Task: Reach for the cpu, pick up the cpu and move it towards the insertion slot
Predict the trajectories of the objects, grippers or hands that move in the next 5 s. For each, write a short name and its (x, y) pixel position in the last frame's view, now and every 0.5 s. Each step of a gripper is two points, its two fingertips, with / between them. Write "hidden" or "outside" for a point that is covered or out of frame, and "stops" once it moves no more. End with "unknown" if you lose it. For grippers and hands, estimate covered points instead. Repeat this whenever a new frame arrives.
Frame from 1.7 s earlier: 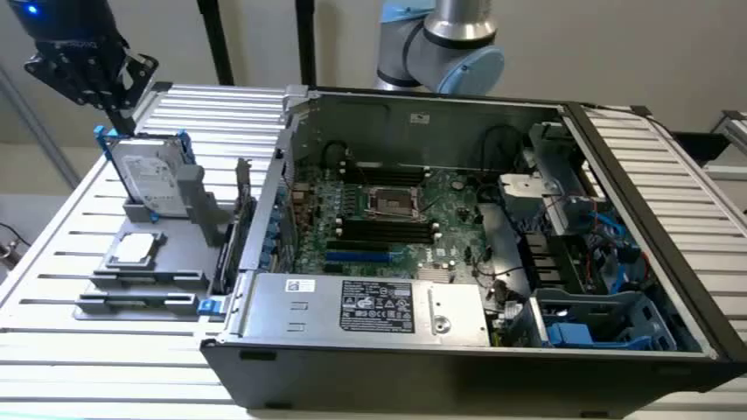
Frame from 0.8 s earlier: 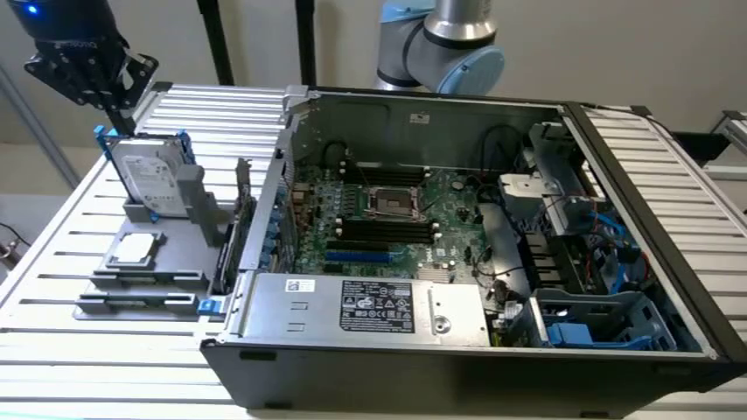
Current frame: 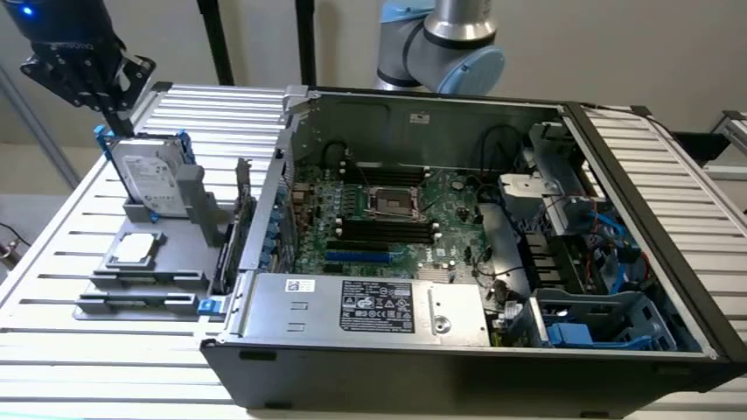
gripper: (124, 131)/(123, 131) (112, 140)/(112, 140) (99, 148)/(99, 148) (87, 153)/(86, 153) (82, 156)/(82, 156) (86, 156)/(77, 156) (96, 157)/(65, 156) (104, 159)/(57, 157) (108, 167)/(58, 166) (116, 175)/(67, 173) (122, 180)/(73, 179)

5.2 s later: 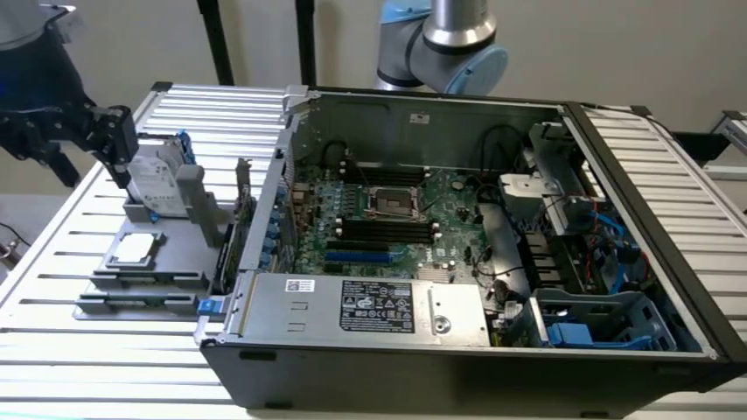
gripper: (123, 183)/(75, 181) (126, 188)/(78, 187) (129, 193)/(82, 192) (131, 198)/(85, 197) (133, 203)/(88, 202) (135, 208)/(90, 207) (136, 213)/(92, 212) (138, 217)/(95, 216) (140, 222)/(97, 221) (142, 226)/(100, 225) (145, 230)/(101, 229)

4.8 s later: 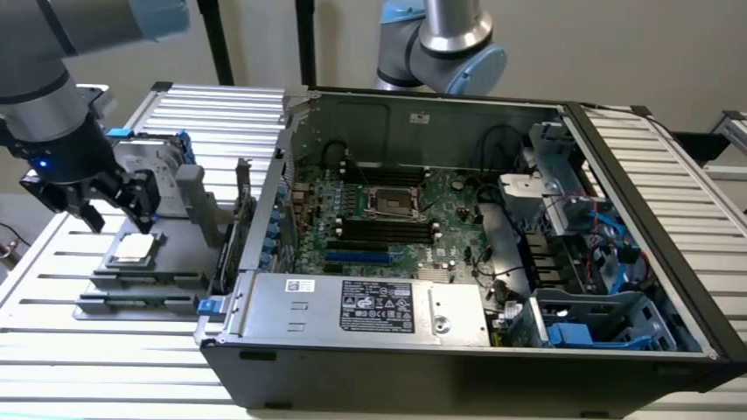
gripper: (143, 228)/(101, 227) (147, 232)/(100, 231) (149, 236)/(103, 235) (151, 240)/(106, 239) (153, 243)/(108, 242) stops

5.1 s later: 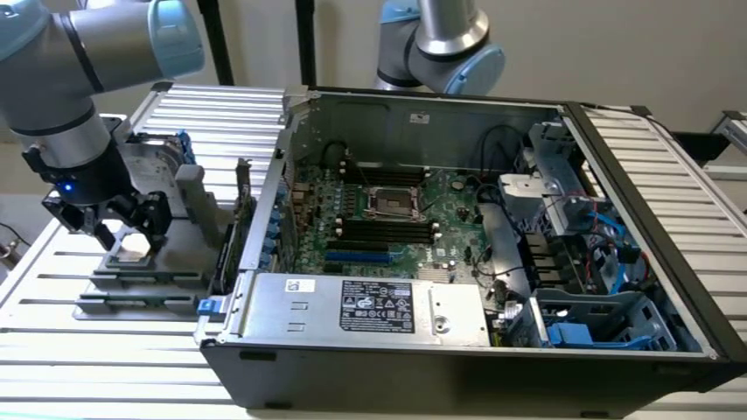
silver square CPU: (134, 247) (134, 247) (134, 247) (134, 247) (134, 247) (134, 247) (132, 244) (129, 239) (125, 234) (122, 229) (116, 220)
gripper: (155, 245)/(110, 244) (155, 245)/(110, 244) (155, 245)/(110, 244) (155, 245)/(110, 244) (155, 245)/(110, 244) (153, 245)/(113, 245) (150, 246)/(116, 246) (149, 245)/(116, 245) (146, 240)/(113, 240) (141, 231)/(107, 230) (135, 220)/(100, 220)

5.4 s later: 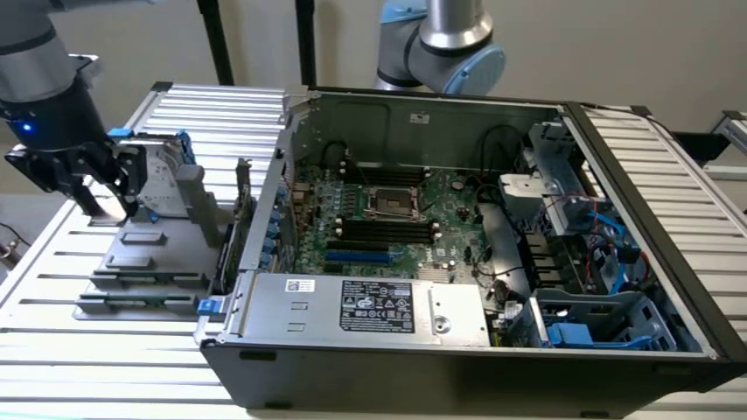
silver square CPU: (110, 210) (106, 198) (106, 185) (110, 171) (124, 159) (138, 146) (154, 138) (175, 135) (195, 133) (216, 131) (238, 130)
gripper: (130, 211)/(94, 211) (125, 199)/(88, 199) (122, 187)/(84, 186) (131, 174)/(91, 173) (144, 160)/(103, 159) (159, 145)/(117, 144) (178, 139)/(135, 138) (198, 136)/(156, 135) (219, 134)/(176, 133) (240, 132)/(197, 131) (261, 131)/(219, 130)

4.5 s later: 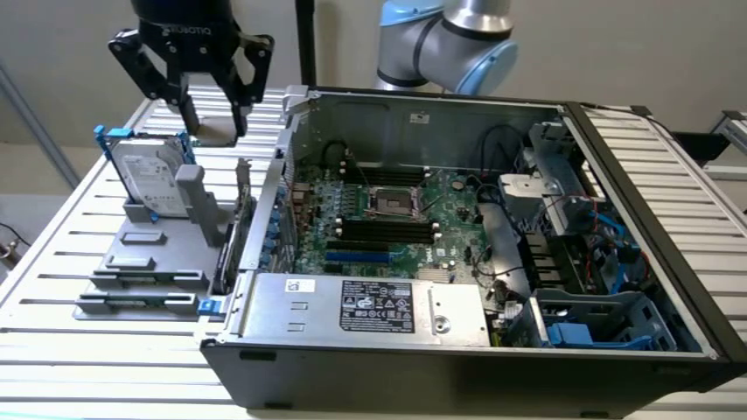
silver square CPU: (216, 131) (238, 130) (260, 130) (281, 129) (302, 129) (324, 129) (345, 129) (365, 128) (381, 125) (392, 120) (399, 115)
gripper: (240, 132)/(197, 131) (261, 131)/(219, 130) (282, 131)/(240, 130) (304, 131)/(262, 130) (325, 132)/(283, 130) (346, 133)/(304, 131) (366, 133)/(326, 132) (384, 130)/(345, 129) (399, 127)/(361, 126) (411, 122)/(374, 121) (417, 117)/(382, 116)

